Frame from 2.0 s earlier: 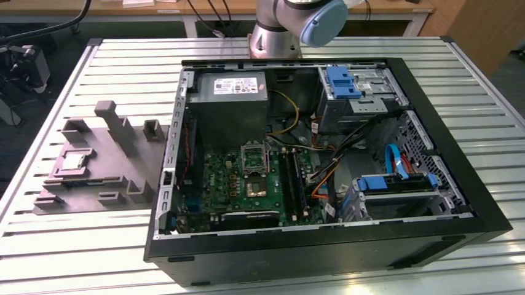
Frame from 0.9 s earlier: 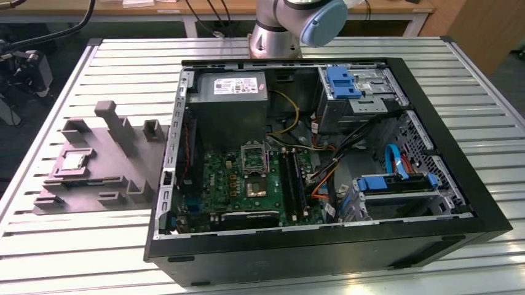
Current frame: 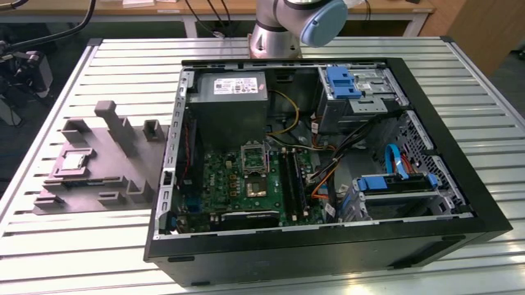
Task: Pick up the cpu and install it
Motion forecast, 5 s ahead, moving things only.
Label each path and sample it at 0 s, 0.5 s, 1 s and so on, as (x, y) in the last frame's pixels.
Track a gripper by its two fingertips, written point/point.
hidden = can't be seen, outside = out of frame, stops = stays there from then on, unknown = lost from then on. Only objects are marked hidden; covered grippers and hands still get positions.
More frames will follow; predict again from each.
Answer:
gripper: (52, 109)/(29, 110) (52, 109)/(29, 110) (52, 110)/(29, 110) (51, 113)/(28, 114) (51, 114)/(28, 115) (52, 114)/(28, 115) (54, 116)/(27, 118) (57, 120)/(30, 121) (60, 123)/(33, 124) stops

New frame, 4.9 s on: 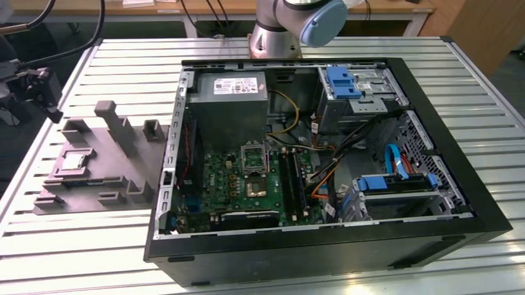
gripper: (61, 124)/(34, 125) (62, 125)/(35, 126) (62, 126)/(36, 128) (65, 128)/(38, 129) (67, 129)/(41, 131) (69, 131)/(43, 133) (70, 133)/(44, 135) stops

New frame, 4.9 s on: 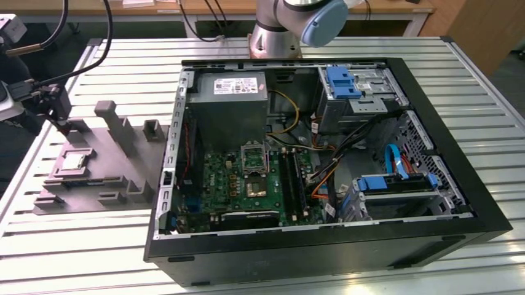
gripper: (70, 136)/(44, 137) (72, 135)/(41, 137) (73, 135)/(40, 137) (73, 135)/(40, 137) (73, 135)/(40, 137) (73, 135)/(40, 137) (74, 139)/(41, 140) (76, 144)/(43, 145) (78, 147)/(46, 149) (79, 150)/(48, 151) (81, 151)/(49, 153)

